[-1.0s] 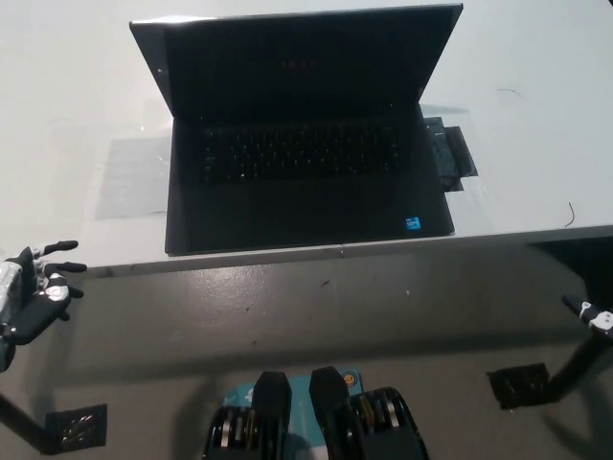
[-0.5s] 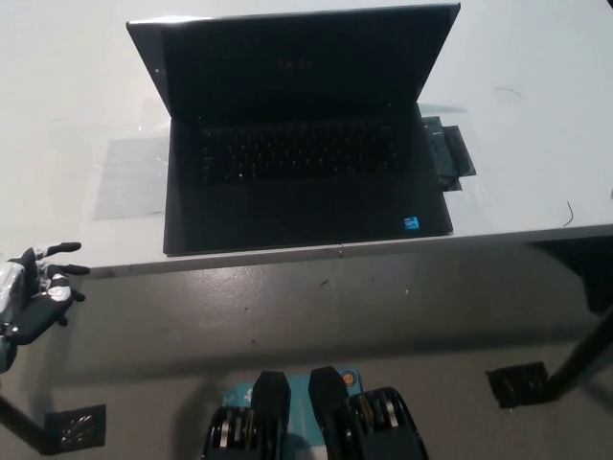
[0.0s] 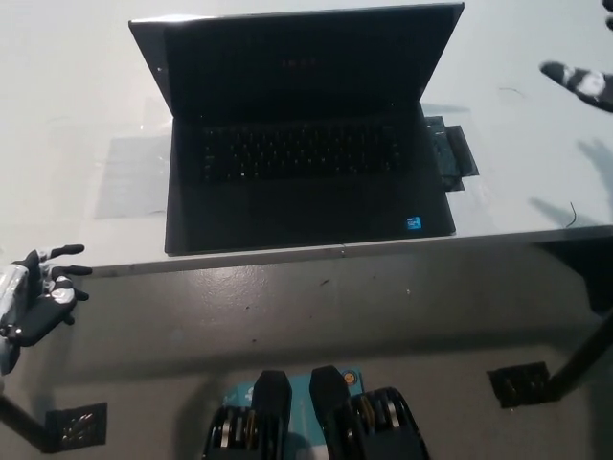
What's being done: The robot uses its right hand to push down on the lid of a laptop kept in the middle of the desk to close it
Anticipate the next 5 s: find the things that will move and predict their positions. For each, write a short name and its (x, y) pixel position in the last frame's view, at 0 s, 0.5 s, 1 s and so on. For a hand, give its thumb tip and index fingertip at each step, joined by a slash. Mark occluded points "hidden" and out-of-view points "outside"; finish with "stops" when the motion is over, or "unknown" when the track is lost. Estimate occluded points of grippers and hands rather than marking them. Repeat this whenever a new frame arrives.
grey Dell laptop: (300, 129) (300, 129) (300, 129) (300, 129) (302, 132) (307, 145) (307, 174) stops
left robot hand: (57, 270)/(84, 248) (61, 271)/(87, 249) (74, 261)/(102, 241) (79, 255)/(107, 234) (83, 252)/(111, 231) (84, 251)/(112, 230) (83, 241)/(112, 221) (81, 228)/(110, 207) (80, 223)/(109, 202) (80, 224)/(108, 203) (87, 209)/(117, 189)
right robot hand: (541, 67)/(611, 0) (462, 2)/(517, 0) outside (302, 34)/(359, 0) (306, 43)/(360, 0) (318, 73)/(369, 0) (371, 140)/(423, 47) (421, 223)/(479, 163) (423, 218)/(481, 160) (414, 117)/(482, 27) (378, 163)/(437, 95)

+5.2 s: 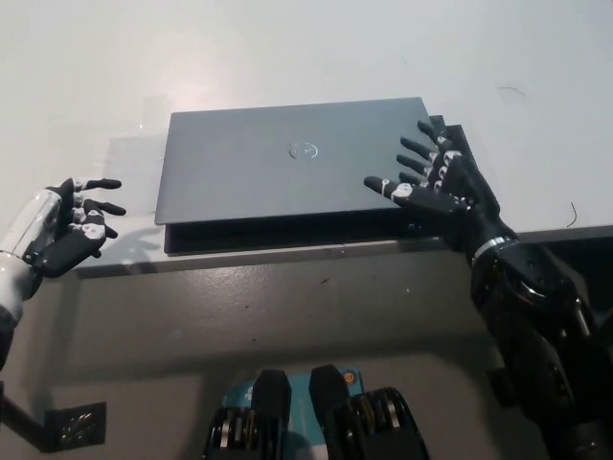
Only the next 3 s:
left robot hand: (90, 203)/(121, 184) (93, 201)/(124, 181) (93, 198)/(123, 179) (91, 203)/(120, 183) (85, 209)/(115, 189) (81, 212)/(111, 193) (80, 225)/(109, 204)
right robot hand: (364, 181)/(419, 123) (385, 197)/(441, 142) (397, 209)/(455, 158) (462, 181)/(530, 117) (540, 231)/(598, 185) (562, 304)/(611, 272) (561, 316)/(611, 286)

